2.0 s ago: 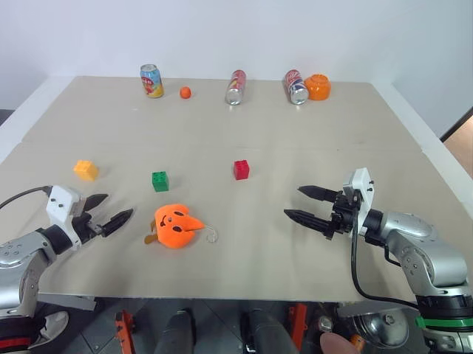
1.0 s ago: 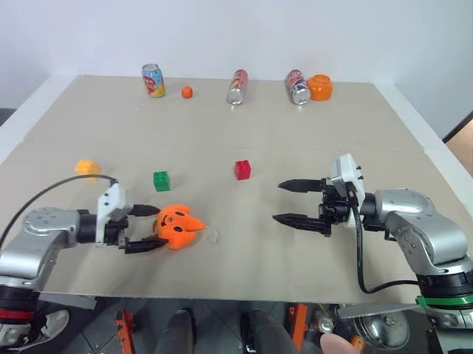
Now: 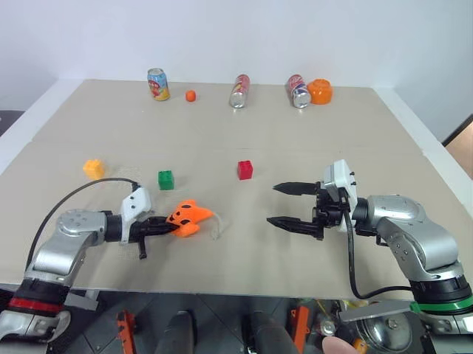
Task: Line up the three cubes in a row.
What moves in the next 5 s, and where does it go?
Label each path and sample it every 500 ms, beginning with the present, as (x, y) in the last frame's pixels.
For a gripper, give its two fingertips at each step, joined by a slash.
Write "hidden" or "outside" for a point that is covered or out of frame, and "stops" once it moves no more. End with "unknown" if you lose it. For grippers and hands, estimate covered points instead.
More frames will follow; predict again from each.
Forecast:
orange pumpkin plush toy: (187, 218) (59, 159) (14, 172) (25, 177) (25, 179) (21, 181) stops
green cube block: (166, 180) (161, 181) (163, 180) (162, 180) (160, 181) (157, 181) stops
yellow cube block: (94, 170) (87, 169) (89, 168) (88, 168) (85, 169) (82, 170) stops
left gripper: (176, 221)/(180, 226) (59, 168)/(62, 171) (4, 174)/(19, 173) (0, 163)/(22, 156) (35, 151)/(45, 151) (121, 151)/(139, 171) (160, 159)/(178, 188) (164, 168)/(181, 198) (165, 169)/(182, 199) (168, 167)/(185, 198) (169, 166)/(186, 196)
right gripper: (272, 188)/(266, 219) (249, 180)/(247, 215) (223, 176)/(224, 214) (227, 177)/(225, 214) (238, 169)/(233, 203) (256, 160)/(243, 184) (252, 161)/(235, 180) (248, 164)/(228, 176) (242, 168)/(225, 179) (239, 172)/(222, 183) (241, 164)/(222, 174)

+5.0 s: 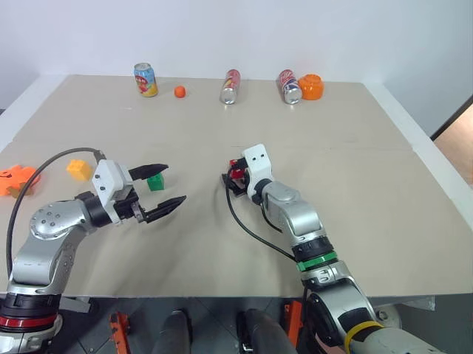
red cube block: (237, 169) (237, 167) (234, 164) (241, 180) (251, 201) (252, 205) stops
left gripper: (169, 166)/(186, 196) (169, 165)/(187, 195) (169, 171)/(186, 201) (170, 191)/(180, 223) (174, 196)/(180, 229) (174, 198)/(181, 231) (174, 201)/(181, 234) (167, 199)/(176, 230) (136, 183)/(154, 204) (118, 167)/(141, 180) (132, 174)/(152, 189)
right gripper: (241, 164)/(222, 174) (242, 161)/(231, 172) (241, 161)/(228, 170) (246, 175)/(238, 188) (253, 193)/(251, 210) (250, 196)/(250, 218) (246, 197)/(248, 226) (261, 185)/(262, 217) (273, 139)/(270, 171) (245, 141)/(242, 175) (242, 140)/(239, 175)

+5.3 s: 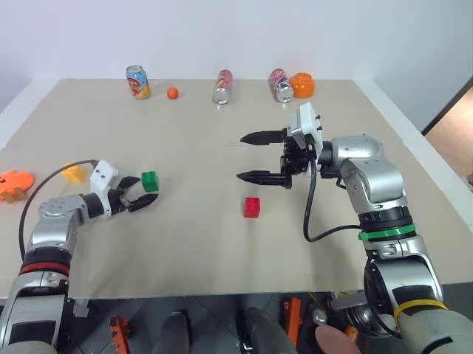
green cube block: (150, 181) (149, 180) (151, 177) (153, 176) (153, 176) (152, 176) (152, 176) (154, 177) (163, 181) (185, 210) (204, 209)
left gripper: (141, 178)/(159, 195) (138, 177)/(153, 190) (144, 180)/(153, 188) (142, 180)/(150, 188) (141, 169)/(154, 183) (153, 166)/(167, 182) (151, 168)/(167, 184) (153, 173)/(164, 185) (161, 178)/(169, 189) (183, 204)/(188, 218) (202, 202)/(207, 217)
right gripper: (239, 140)/(236, 176) (241, 140)/(237, 176) (240, 143)/(238, 178) (239, 145)/(237, 180) (239, 143)/(236, 178) (238, 142)/(235, 176) (238, 142)/(235, 176) (239, 142)/(235, 176) (239, 142)/(236, 177) (257, 173)/(261, 212) (274, 185)/(278, 222)

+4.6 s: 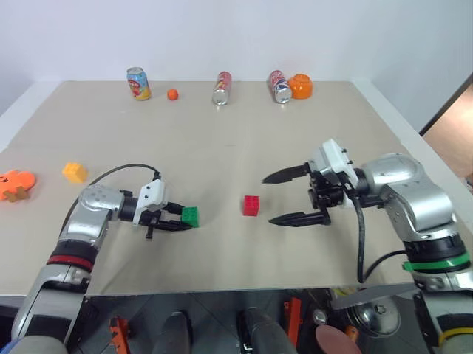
green cube block: (190, 217) (207, 207) (211, 205) stops
left gripper: (188, 210)/(193, 226) (205, 200)/(210, 215) (208, 198)/(213, 214) (210, 195)/(212, 223) (193, 191)/(193, 218) (149, 157)/(163, 177) (70, 136)/(103, 139) (45, 160)/(82, 157) (49, 170)/(86, 168) (58, 175)/(92, 173) (72, 173)/(91, 173)
right gripper: (262, 181)/(268, 221) (277, 186)/(280, 222) (278, 186)/(281, 220) (276, 183)/(278, 217) (274, 175)/(276, 210) (252, 137)/(245, 171) (235, 136)/(227, 172) (228, 142)/(224, 179) (219, 136)/(211, 174) (218, 131)/(208, 167) (222, 129)/(211, 167)

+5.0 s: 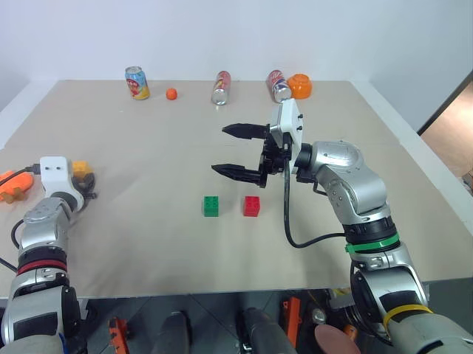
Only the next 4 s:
yellow cube block: (79, 171) (103, 161) (128, 172) (153, 190) (173, 206) (176, 208) stops
left gripper: (72, 173)/(91, 173) (96, 164)/(115, 166) (125, 173)/(139, 182) (150, 188)/(160, 201) (170, 202)/(177, 216) (174, 204)/(180, 218) (177, 197)/(179, 223) (158, 194)/(159, 221) (112, 192)/(128, 209)
right gripper: (222, 129)/(211, 167) (228, 139)/(222, 177) (242, 160)/(243, 201) (252, 159)/(253, 199) (253, 165)/(253, 204) (253, 166)/(252, 204) (252, 167)/(253, 206) (252, 162)/(253, 201) (286, 171)/(271, 195)

